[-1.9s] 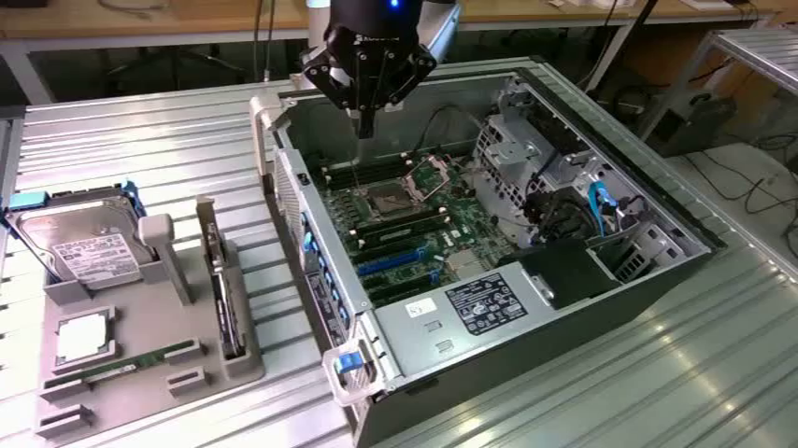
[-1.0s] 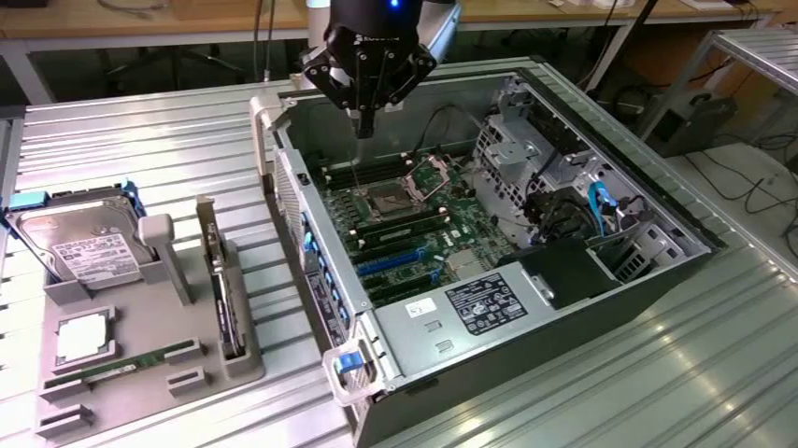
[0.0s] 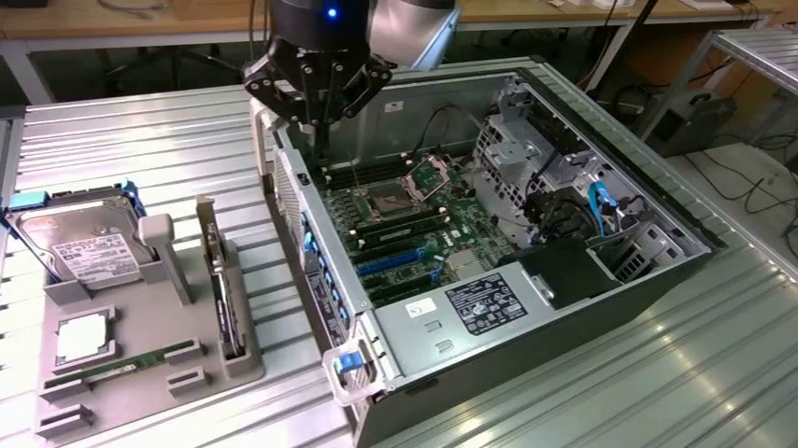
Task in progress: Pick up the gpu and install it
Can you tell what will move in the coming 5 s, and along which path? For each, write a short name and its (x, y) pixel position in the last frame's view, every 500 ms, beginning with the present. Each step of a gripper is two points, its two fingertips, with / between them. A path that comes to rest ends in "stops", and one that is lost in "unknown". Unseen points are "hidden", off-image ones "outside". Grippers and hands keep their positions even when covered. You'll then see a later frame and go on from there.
gripper: (325, 148)/(324, 148) (298, 158)/(298, 158) (272, 168)/(272, 168) (244, 182)/(243, 182) (220, 193)/(219, 193) (205, 204)/(205, 205) (201, 209)/(201, 209) (201, 209)/(201, 209) (201, 209)/(201, 209) (206, 208)/(196, 210) (219, 205)/(181, 212)

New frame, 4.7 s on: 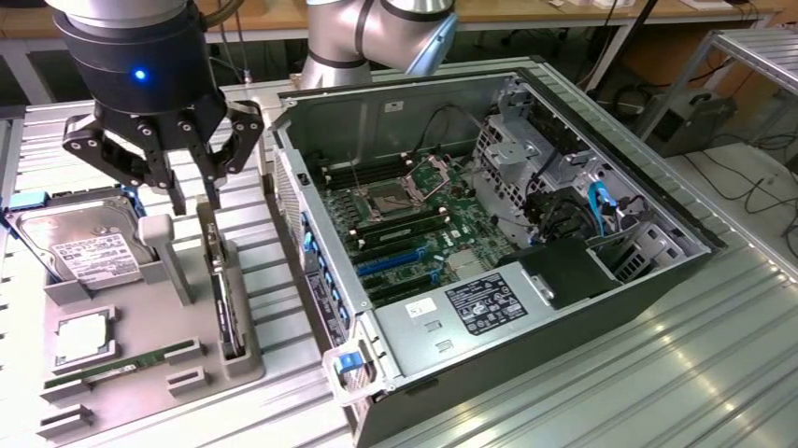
gripper: (213, 206)/(188, 211) (220, 207)/(181, 214) (224, 229)/(186, 236) (227, 243)/(190, 250) (230, 252)/(193, 260) (230, 253)/(194, 261) stops

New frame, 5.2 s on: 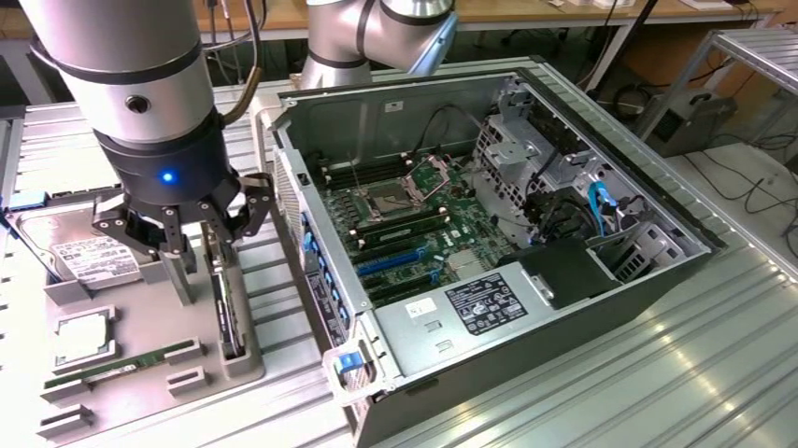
gripper: (232, 260)/(197, 268) (234, 266)/(199, 274) (235, 273)/(201, 281) (235, 279)/(202, 287) (235, 285)/(203, 293) (236, 291)/(204, 298) stops

